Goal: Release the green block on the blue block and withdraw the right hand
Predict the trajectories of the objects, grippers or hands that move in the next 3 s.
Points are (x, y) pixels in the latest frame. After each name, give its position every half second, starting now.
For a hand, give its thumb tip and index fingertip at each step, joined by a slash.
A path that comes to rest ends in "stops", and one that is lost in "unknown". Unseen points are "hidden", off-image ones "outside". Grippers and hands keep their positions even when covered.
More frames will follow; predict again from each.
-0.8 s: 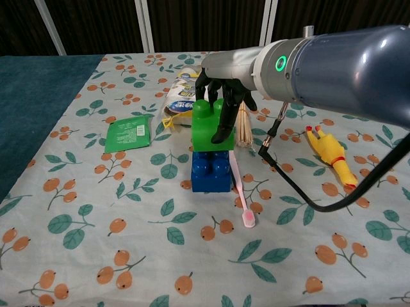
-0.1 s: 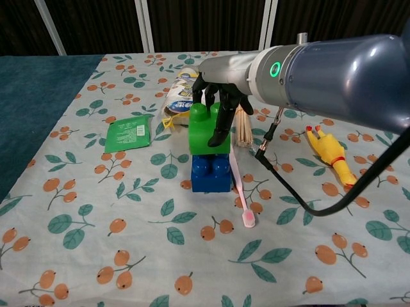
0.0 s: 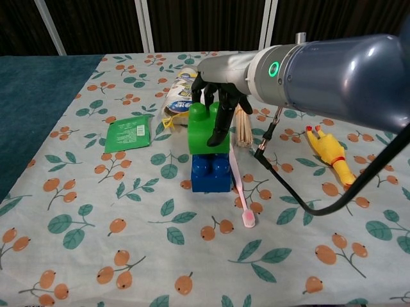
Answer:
green toy block: (208, 129) (208, 131) (210, 139) stops
robot hand: (209, 145)/(195, 109) (209, 146)/(195, 111) (211, 154)/(197, 119) (212, 159)/(199, 123) (215, 155)/(193, 104) (222, 141)/(193, 76) (333, 132)/(302, 54)

